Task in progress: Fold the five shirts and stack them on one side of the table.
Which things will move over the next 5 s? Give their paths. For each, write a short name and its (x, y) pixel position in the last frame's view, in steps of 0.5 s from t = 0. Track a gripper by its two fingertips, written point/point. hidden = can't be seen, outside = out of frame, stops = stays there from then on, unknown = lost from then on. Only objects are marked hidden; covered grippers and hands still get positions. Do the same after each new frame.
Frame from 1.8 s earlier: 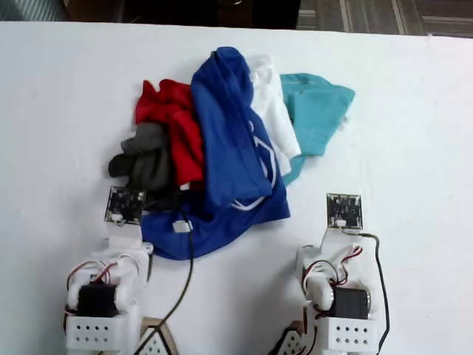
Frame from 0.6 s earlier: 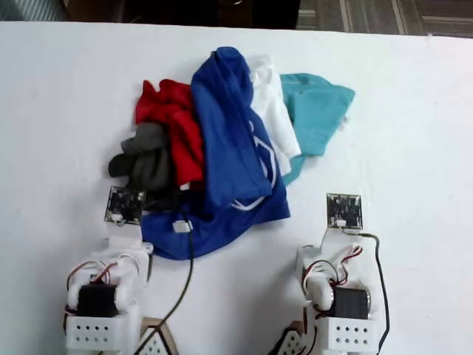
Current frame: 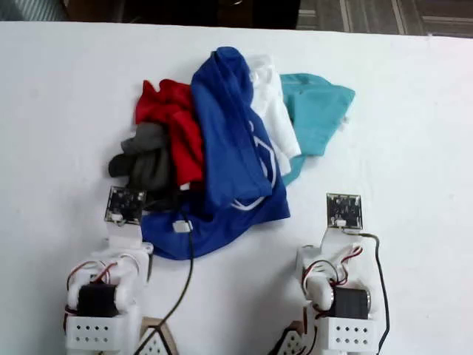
blue shirt: (222, 169) (222, 169) (222, 169) (222, 166) (221, 167) (221, 168) (221, 169) (220, 170) (195, 168) (80, 192) (26, 205)
red shirt: (174, 127) (174, 127) (174, 127) (174, 127) (174, 127) (174, 127) (175, 128) (175, 129) (152, 134) hidden (1, 153)
dark grey shirt: (154, 167) (154, 167) (154, 167) (154, 167) (154, 167) (154, 167) (154, 167) (154, 167) (149, 168) (141, 164) (137, 162)
white shirt: (262, 114) (262, 114) (262, 114) (262, 114) (262, 114) (262, 114) (262, 114) (262, 114) (251, 117) (233, 114) (225, 112)
left gripper: (127, 238)/(137, 239) (143, 243)/(152, 246) (150, 246)/(159, 250) (139, 229)/(149, 232) (141, 200)/(159, 205) (147, 169)/(175, 176) (166, 151)/(198, 157) (194, 141)/(224, 146) (169, 125)/(178, 127) outside outside

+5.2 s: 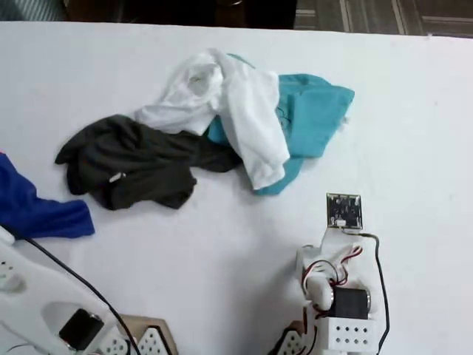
blue shirt: (25, 206) (25, 206) (22, 206) (22, 206) (26, 212) (25, 215) (26, 219) stops
red shirt: (1, 153) hidden hidden (1, 153) (3, 168) (4, 173) hidden hidden hidden hidden hidden
dark grey shirt: (137, 162) (137, 162) (136, 161) (132, 160) (43, 138) (8, 145) (10, 167) (12, 173) (14, 177) stops
white shirt: (225, 112) (225, 112) (225, 112) (225, 112) (224, 113) (224, 114) (224, 114) (224, 114) (224, 114) (225, 115) (158, 123)
left gripper: outside (24, 133)/(59, 124) (106, 138)/(140, 136) (109, 143)/(121, 142) outside outside outside (0, 118)/(13, 98) (99, 102)/(143, 99) (158, 118)/(198, 119) outside
right gripper: (325, 247)/(336, 247) (325, 247)/(336, 247) (325, 247)/(336, 247) (325, 247)/(336, 247) (325, 247)/(336, 247) (325, 247)/(336, 247) (325, 247)/(336, 247) (322, 242)/(334, 242) (316, 217)/(332, 218) stops

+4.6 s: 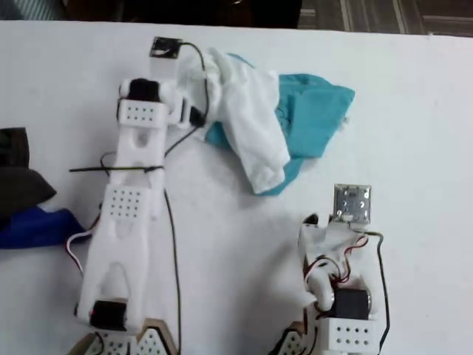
white shirt: (225, 115) (141, 125) (57, 136) (30, 155) stops
left gripper: (167, 123)/(203, 124) outside outside outside outside outside (15, 144)/(64, 129) (52, 149)/(98, 139) (98, 154)/(141, 152) (145, 160)/(183, 164) (150, 155)/(186, 159)
right gripper: (315, 214)/(331, 214) (315, 214)/(331, 214) (315, 214)/(331, 214) (315, 213)/(331, 214) (315, 212)/(331, 213) (326, 181)/(344, 181) (351, 153)/(373, 151) (342, 145)/(365, 143) (322, 142)/(347, 139) (303, 139)/(330, 135) (281, 135)/(302, 130)

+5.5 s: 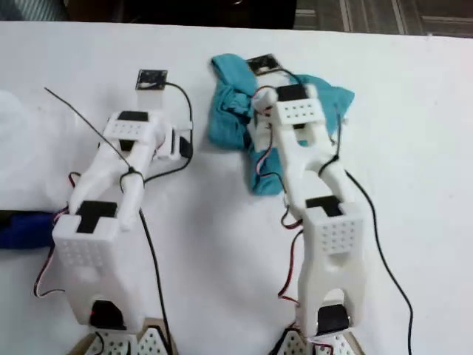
teal shirt: (275, 119) (271, 117) (308, 90) (307, 105) (288, 135) (270, 164) (266, 161) (269, 163) (272, 167) (275, 171) (277, 175)
left gripper: (155, 151)/(189, 154) (155, 151)/(189, 154) (155, 151)/(190, 154) (150, 149)/(184, 151) (144, 146)/(178, 148) (137, 144)/(171, 144) (71, 145)/(102, 136) (65, 149)/(97, 142) (87, 152)/(119, 152) (123, 157)/(154, 166) (160, 162)/(189, 181)
right gripper: (259, 130)/(273, 126) (271, 116)/(281, 114) (314, 84)/(322, 84) (303, 97)/(311, 96) (273, 124)/(281, 122) (243, 151)/(251, 148) (202, 194)/(210, 189) (223, 173)/(231, 169) (259, 156)/(267, 152) (294, 154)/(301, 151) (329, 153)/(336, 150)

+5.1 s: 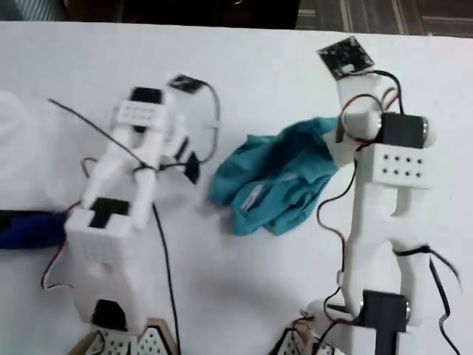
teal shirt: (278, 175) (281, 178) (282, 179) (282, 179) (272, 173) (240, 159) (239, 167) (243, 166) (247, 166) stops
left gripper: (167, 163)/(196, 183) (209, 186)/(234, 210) (218, 192)/(240, 215) (222, 188)/(240, 206) (215, 181)/(222, 188) (174, 154)/(184, 163) (152, 155)/(175, 175) (157, 160)/(180, 180) (162, 165)/(185, 185) (159, 156)/(179, 173) (160, 156)/(173, 170)
right gripper: (336, 152)/(343, 149) (347, 155)/(353, 152) (347, 155)/(353, 152) (347, 155)/(353, 153) (340, 154)/(346, 151) (309, 146)/(318, 142) (303, 153)/(319, 146) (315, 155)/(334, 148) (327, 156)/(349, 150) (330, 157)/(352, 150) (326, 161)/(349, 154)

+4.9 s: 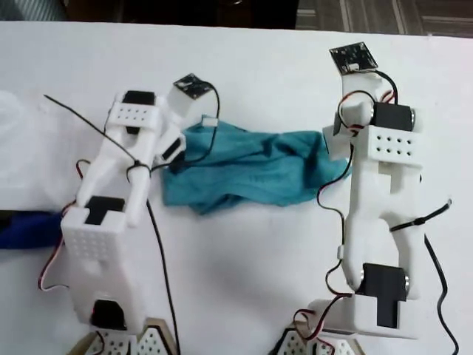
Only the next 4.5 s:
teal shirt: (248, 166) (244, 166) (233, 167) (195, 177) (181, 182) (183, 182) (193, 183) (201, 187) (206, 194) (210, 197)
left gripper: (160, 157)/(175, 172) (160, 154)/(166, 159) (132, 143)/(138, 147) (90, 199)/(97, 203) (81, 230)/(88, 234) (89, 238)/(97, 242) (97, 227)/(104, 231) (108, 222)/(115, 227) (117, 227)/(124, 233) (121, 229)/(127, 235)
right gripper: (330, 157)/(352, 150) (312, 180)/(337, 172) (307, 173)/(336, 167) (298, 159)/(328, 154) (269, 150)/(297, 144) (251, 144)/(268, 139) (276, 146)/(284, 143) (289, 172)/(296, 168) (292, 210)/(299, 205) (288, 214)/(308, 203)

